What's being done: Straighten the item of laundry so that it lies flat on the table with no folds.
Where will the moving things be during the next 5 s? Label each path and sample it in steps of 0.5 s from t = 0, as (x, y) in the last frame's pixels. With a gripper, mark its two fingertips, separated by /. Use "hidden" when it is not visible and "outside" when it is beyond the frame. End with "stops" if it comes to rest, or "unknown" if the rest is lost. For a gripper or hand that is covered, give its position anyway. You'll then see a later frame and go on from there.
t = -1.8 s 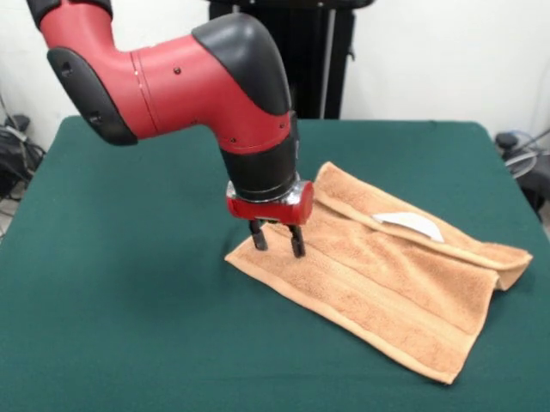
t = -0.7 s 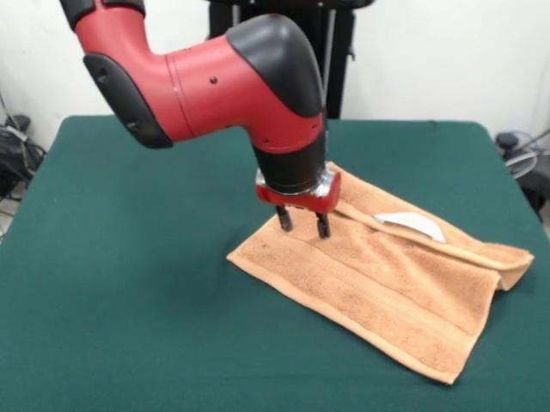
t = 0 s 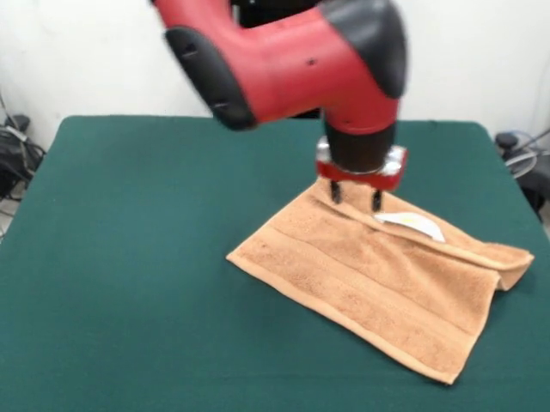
gripper: (367, 211)/(338, 206) (417, 198)/(387, 193) (396, 211)/(368, 204) (381, 222)/(353, 212) (376, 230)/(348, 219) (361, 242)/(334, 230) (363, 243)/(337, 231) (381, 246)/(354, 233) (388, 245)/(362, 232) (435, 222)/(410, 206) (498, 201)/(480, 178)

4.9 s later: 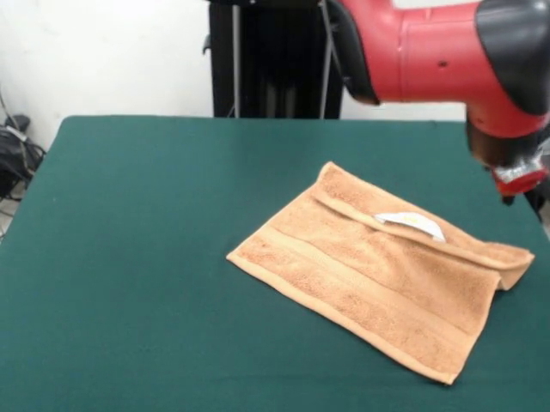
gripper: (506, 198)/(490, 173) (484, 189)/(479, 163) (475, 210)/(476, 186) (475, 228)/(484, 206) (447, 233)/(459, 213) (422, 248)/(436, 230) (415, 258)/(430, 239) (413, 259)/(429, 240) (411, 260)/(428, 241) (414, 260)/(430, 241) (419, 258)/(423, 253)

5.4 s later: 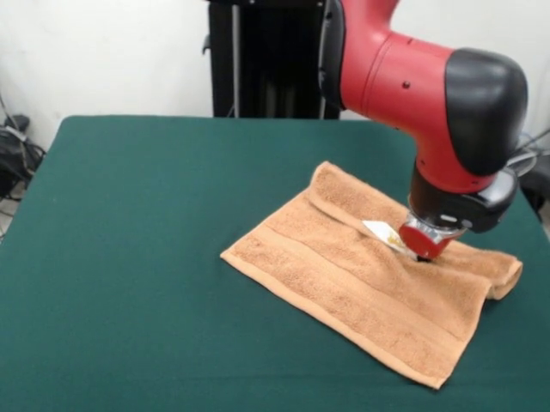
orange towel: (379, 270) (379, 270) (388, 266) (399, 259) (400, 268) (398, 277) stops
gripper: (422, 255)/(422, 255) (422, 255)/(422, 255) (446, 234)/(446, 234) (472, 200)/(472, 200) (478, 201)/(480, 197) (479, 211)/(493, 187) (482, 213)/(495, 190) (443, 219)/(459, 199) (392, 219)/(413, 200) (336, 225)/(360, 209) (305, 233)/(329, 219)

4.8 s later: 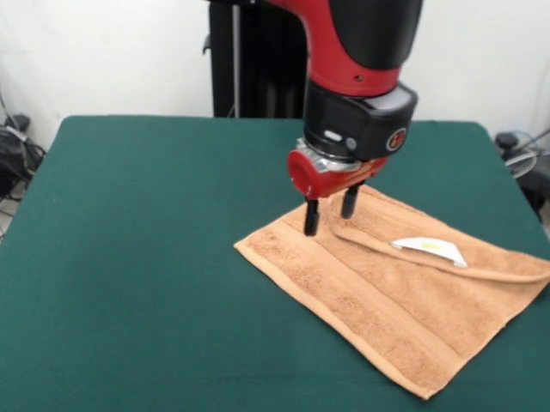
gripper: (311, 230)/(337, 215) (307, 236)/(331, 221) (307, 238)/(331, 223) (312, 244)/(336, 230) (319, 247)/(342, 232) (334, 250)/(355, 235) (350, 256)/(368, 241) (352, 255)/(370, 241) (356, 253)/(375, 239) (353, 262)/(371, 247) (354, 262)/(371, 247)

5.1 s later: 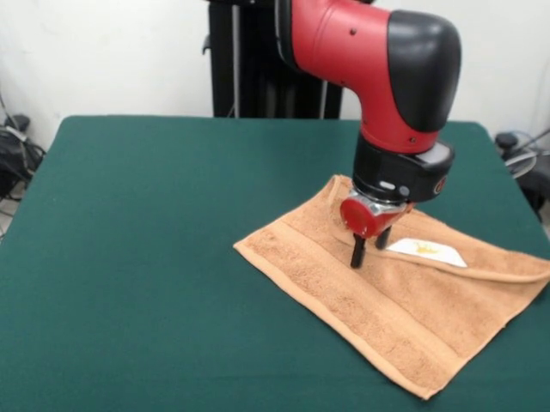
gripper: (354, 262)/(371, 247) (368, 255)/(385, 239) (370, 254)/(387, 238) (365, 250)/(382, 234) (357, 239)/(375, 224) (358, 241)/(376, 226) (359, 246)/(376, 230) (362, 242)/(370, 233) (366, 237)/(366, 237) (372, 234)/(372, 234) (384, 223)/(384, 223)

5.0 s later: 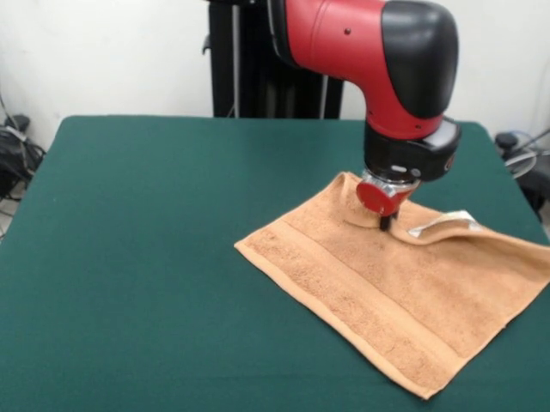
gripper: (385, 222)/(385, 222) (390, 214)/(390, 214) (397, 207)/(397, 207) (409, 208)/(409, 208) (421, 209)/(421, 209) (423, 205)/(423, 205) (406, 215)/(420, 194) (385, 217)/(400, 198) (344, 218)/(362, 201) (330, 224)/(348, 208) (339, 219)/(344, 213)

